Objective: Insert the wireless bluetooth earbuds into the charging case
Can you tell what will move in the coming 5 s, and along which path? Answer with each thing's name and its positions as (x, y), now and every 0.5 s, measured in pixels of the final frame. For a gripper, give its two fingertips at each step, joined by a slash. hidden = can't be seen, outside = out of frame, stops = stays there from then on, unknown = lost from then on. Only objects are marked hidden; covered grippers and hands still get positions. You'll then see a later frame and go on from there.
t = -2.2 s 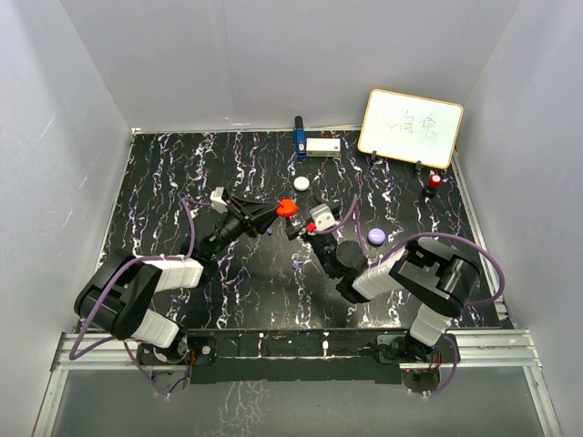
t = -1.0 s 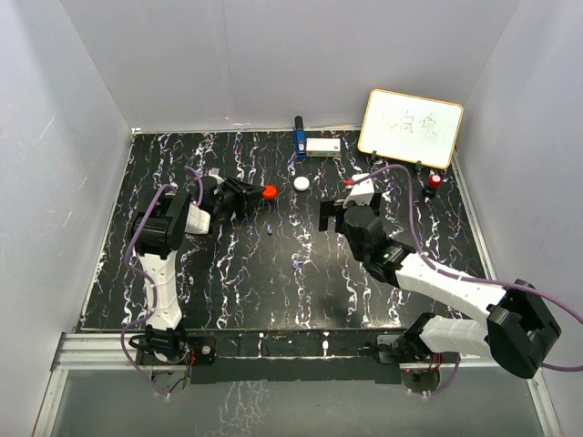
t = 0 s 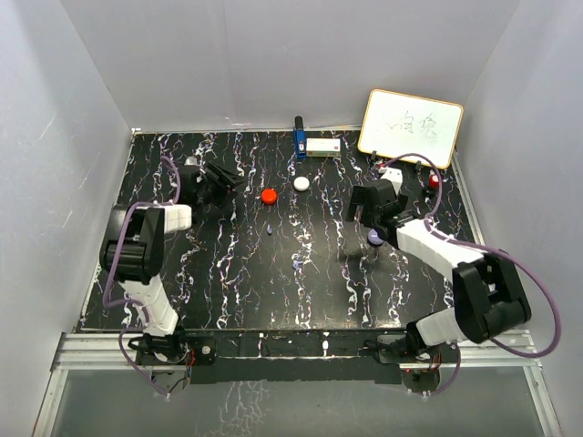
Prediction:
purple round charging case: (376, 237) (376, 237) (376, 237) (373, 237) (359, 238) hidden hidden (290, 229) stops
robot's left gripper: (239, 192)/(246, 180) (244, 197)/(254, 187) (252, 206)/(263, 198) (252, 210)/(262, 202) (250, 213)/(261, 206) (246, 226)/(257, 218) (242, 232)/(254, 224) (245, 228)/(259, 224) (276, 224)/(291, 228) (273, 222)/(295, 235) (275, 218)/(295, 233)
robot's right gripper: (352, 212)/(381, 217) (357, 220)/(385, 227) (358, 226)/(386, 234) (362, 231)/(384, 237) (361, 233)/(373, 236) (297, 226)/(309, 226) (275, 227)/(297, 227) (298, 210)/(322, 213) (318, 206)/(343, 209) (323, 202)/(348, 205) (324, 206)/(348, 208)

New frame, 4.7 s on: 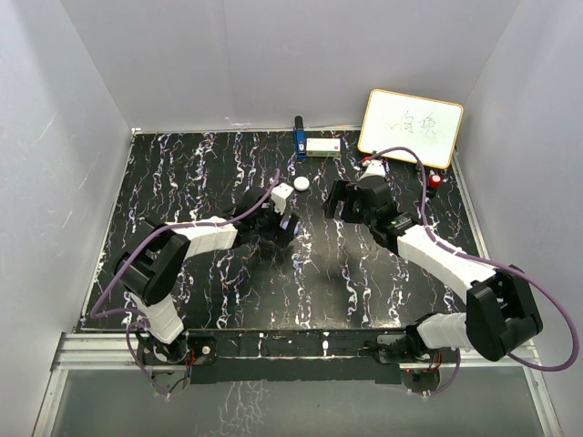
purple round charging case: (290, 229) (290, 229) (290, 229) hidden hidden (299, 224) (305, 219) stops
robot's left gripper: (273, 223)/(294, 237) (276, 217)/(296, 233) (279, 221)/(295, 235) (282, 221)/(295, 233) (286, 223)/(295, 231) (298, 216)/(307, 225) (303, 219)/(312, 228) stops
robot's right gripper: (324, 204)/(349, 207) (323, 206)/(348, 208) (324, 207)/(349, 209) (326, 211)/(350, 213) (323, 212)/(347, 214) (313, 219)/(328, 220) (309, 221)/(319, 223) (309, 221)/(315, 222) stops

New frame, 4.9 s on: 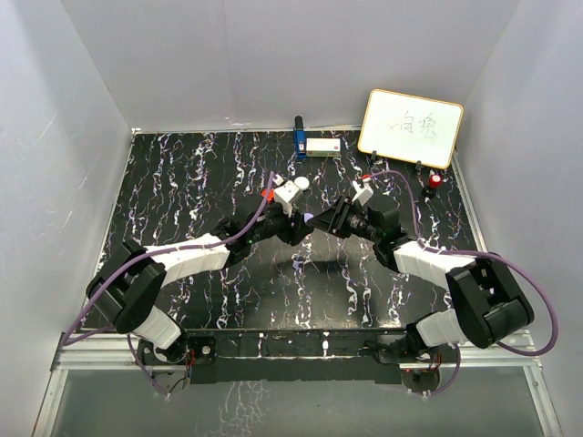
robot's left gripper: (304, 219)/(313, 228) (305, 219)/(314, 228) (286, 214)/(306, 229) (278, 214)/(300, 223) (278, 214)/(299, 221) (279, 218)/(301, 224) (276, 221)/(299, 225) (254, 231)/(277, 231) (258, 244)/(275, 245) (280, 251)/(294, 254) (288, 259)/(301, 264)
robot's right gripper: (308, 222)/(312, 223) (309, 222)/(311, 222) (318, 217)/(320, 218) (314, 220)/(316, 220) (310, 223)/(311, 223) (309, 222)/(310, 222) (308, 220)/(309, 221) (308, 224)/(309, 226) (309, 226)/(310, 227) (317, 219)/(318, 221) (320, 216)/(321, 217)

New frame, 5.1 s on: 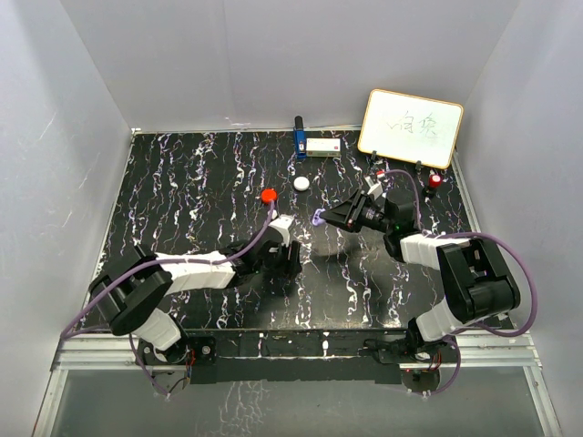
robot's left gripper: (288, 263)/(301, 268) (291, 263)/(302, 267) (294, 263)/(304, 267) (297, 268)/(307, 272) (295, 266)/(305, 271) (289, 266)/(301, 273) (292, 265)/(303, 274) (295, 265)/(305, 273) (298, 265)/(304, 270) (301, 267)/(303, 268) (292, 263)/(304, 272)

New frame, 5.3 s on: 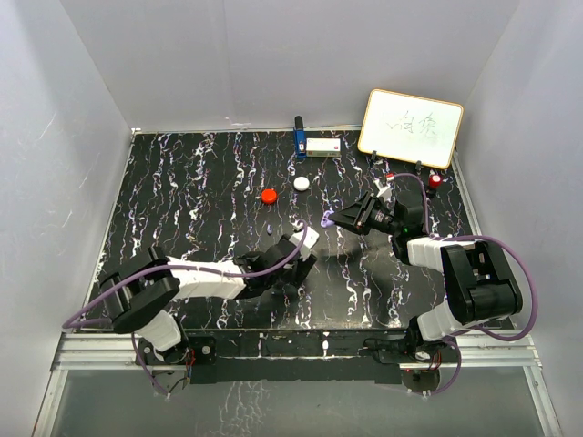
purple round charging case: (328, 218) (329, 218) (330, 218) (330, 218) (330, 218) (330, 218) (330, 218) (330, 218) (330, 218) (317, 222) (309, 224)
robot's left gripper: (295, 258)/(307, 269) (304, 252)/(315, 261) (305, 256)/(313, 264) (308, 256)/(315, 262) (309, 256)/(314, 260) (308, 256)/(314, 261) (309, 257)/(312, 259) (305, 256)/(307, 258) (299, 212)/(302, 214) (300, 210)/(302, 211) (296, 208)/(298, 209)
robot's right gripper: (330, 217)/(331, 218) (331, 216)/(332, 218) (332, 217)/(333, 218) (332, 217)/(333, 218) (332, 217)/(333, 218) (333, 217)/(334, 218) (333, 217)/(334, 218) (333, 217)/(334, 219) (333, 216)/(333, 218) (316, 222)/(317, 224) (311, 221)/(311, 223)

